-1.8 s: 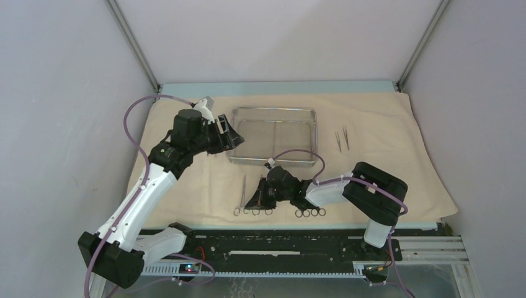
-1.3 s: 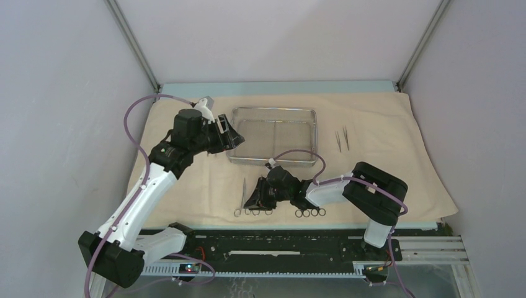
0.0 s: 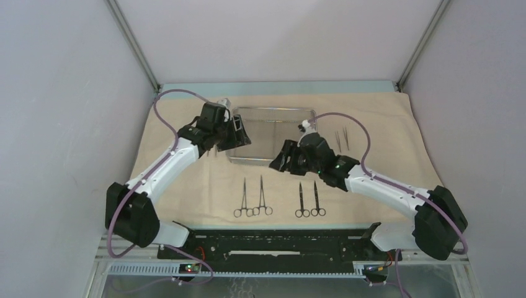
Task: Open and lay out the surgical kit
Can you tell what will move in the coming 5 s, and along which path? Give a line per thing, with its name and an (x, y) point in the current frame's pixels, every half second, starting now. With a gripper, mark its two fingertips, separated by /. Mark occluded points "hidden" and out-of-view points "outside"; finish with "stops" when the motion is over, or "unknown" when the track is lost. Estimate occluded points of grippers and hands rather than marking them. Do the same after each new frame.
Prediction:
robot's left gripper: (235, 145)/(250, 142) (235, 142)/(250, 138) (219, 148)/(232, 141) (225, 151)/(233, 146) (227, 153)/(230, 151) (230, 155)/(230, 155) (229, 150)/(229, 150) (229, 145)/(229, 145) (228, 139)/(228, 139) (228, 134)/(228, 134) (232, 137)/(232, 137)
robot's right gripper: (270, 166)/(282, 168) (275, 134)/(286, 135) (257, 145)/(266, 138) (251, 157)/(259, 149) (252, 159)/(259, 149) (253, 158)/(259, 148) (253, 153)/(258, 142) (257, 143)/(264, 134) (261, 145)/(262, 144) (259, 147)/(259, 147) (264, 149)/(264, 149)

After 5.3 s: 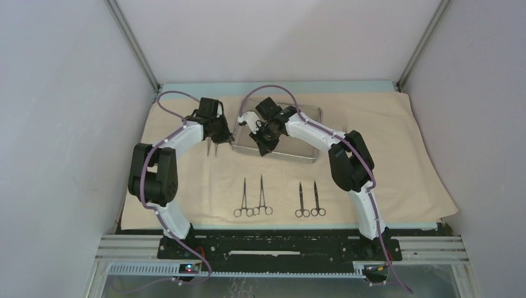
robot's left gripper: (232, 140)/(232, 140) (232, 144)/(232, 144) (232, 148)/(232, 148) (228, 150)/(228, 150) (228, 149)/(228, 149) (228, 148)/(228, 148) (228, 147)/(228, 147) (228, 145)/(228, 145) (224, 140)/(232, 137) (220, 136)/(230, 133) (221, 136)/(232, 133)
robot's right gripper: (264, 151)/(264, 151) (265, 153)/(265, 152) (267, 152)/(271, 146) (266, 150)/(272, 145) (267, 152)/(272, 147) (266, 153)/(272, 147) (266, 153)/(272, 148) (266, 154)/(271, 149) (262, 143)/(271, 136) (265, 108)/(269, 106) (285, 115)/(291, 114)

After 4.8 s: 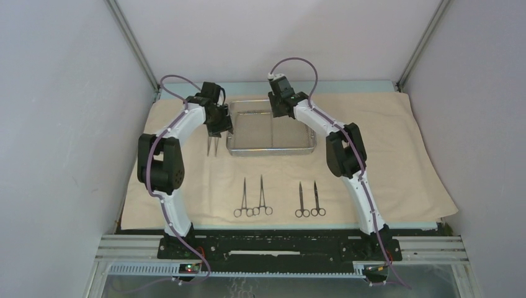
flat metal scalpel handle: (308, 128) (307, 128) (304, 124) (301, 124) (300, 123) (300, 123) (298, 122) (292, 118) (283, 119) (273, 122) (263, 125)
robot's left gripper: (221, 136)/(232, 132) (221, 136)/(231, 133) (222, 137)/(231, 134) (222, 137)/(231, 135) (222, 137)/(231, 135) (223, 137)/(232, 135) (224, 137)/(232, 135) (223, 137)/(233, 134) (215, 120)/(226, 115) (247, 111)/(255, 105) (252, 116)/(260, 111)
robot's right gripper: (277, 113)/(283, 111) (295, 118)/(304, 117) (295, 120)/(306, 120) (294, 122)/(301, 122) (300, 121)/(306, 121) (301, 123)/(305, 123) (301, 123)/(301, 123) (293, 118)/(293, 118) (283, 117)/(283, 117) (263, 121)/(263, 121) (261, 123)/(261, 123)

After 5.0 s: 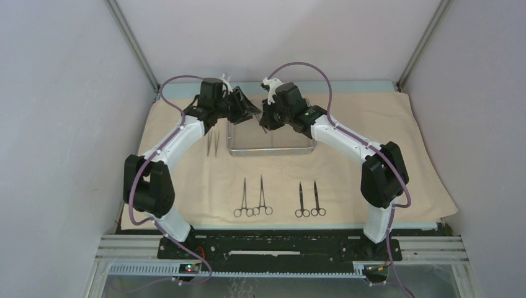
flat metal scalpel handle: (262, 125) (261, 126) (262, 125) (263, 124) (262, 127) (264, 126) (265, 121) (270, 117) (279, 113) (303, 114) (342, 116)
robot's left gripper: (253, 116)/(260, 111) (254, 114)/(260, 109) (254, 114)/(260, 109) (254, 115)/(260, 110) (260, 115)/(260, 114) (263, 113)/(263, 113) (268, 108)/(268, 108) (270, 106)/(270, 106) (265, 117)/(270, 108) (245, 128)/(258, 118) (245, 145)/(262, 140)
robot's right gripper: (261, 123)/(261, 123) (261, 125)/(261, 125) (262, 124)/(262, 124) (262, 122)/(262, 122) (262, 124)/(262, 124) (268, 125)/(274, 126) (265, 121)/(267, 123) (267, 124)/(267, 124) (273, 126)/(273, 126) (298, 124)/(298, 124) (348, 124)/(348, 124)

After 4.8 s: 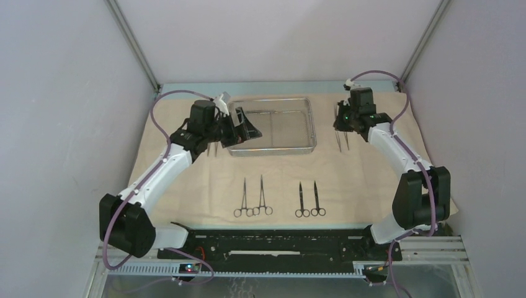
flat metal scalpel handle: (335, 114) (357, 120) (360, 132) (356, 136) (354, 138) (354, 139) hidden hidden hidden hidden hidden
robot's left gripper: (244, 139)/(260, 134) (248, 148)/(265, 144) (249, 148)/(265, 145) (249, 149)/(265, 145) (248, 149)/(264, 144) (246, 148)/(262, 143) (234, 129)/(253, 122) (213, 118)/(231, 112) (220, 113)/(235, 108) (227, 111)/(235, 108) (231, 109)/(231, 109)
robot's right gripper: (335, 125)/(335, 125) (357, 129)/(357, 129) (361, 141)/(361, 141) (356, 143)/(356, 143) (355, 144)/(357, 144) (354, 136)/(367, 137) (315, 117)/(327, 116) (292, 108)/(300, 107) (298, 106)/(307, 105) (285, 107)/(293, 106) (280, 109)/(288, 108)

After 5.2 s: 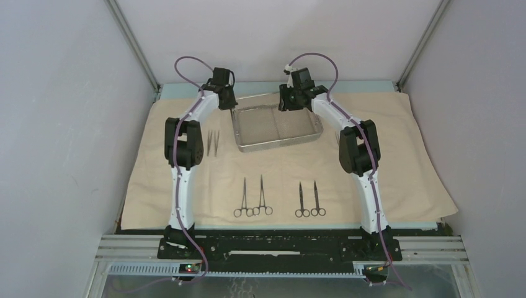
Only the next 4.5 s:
thin metal instrument: (256, 108) (256, 110) (255, 114) (253, 119) stops
robot's right gripper: (279, 109)/(287, 108) (278, 110)/(286, 108) (263, 127)/(273, 122) (263, 130)/(271, 125) (264, 132)/(272, 128) (265, 128)/(273, 123) (266, 130)/(272, 126) (266, 133)/(271, 130) (266, 130)/(273, 125) (265, 127)/(274, 122)

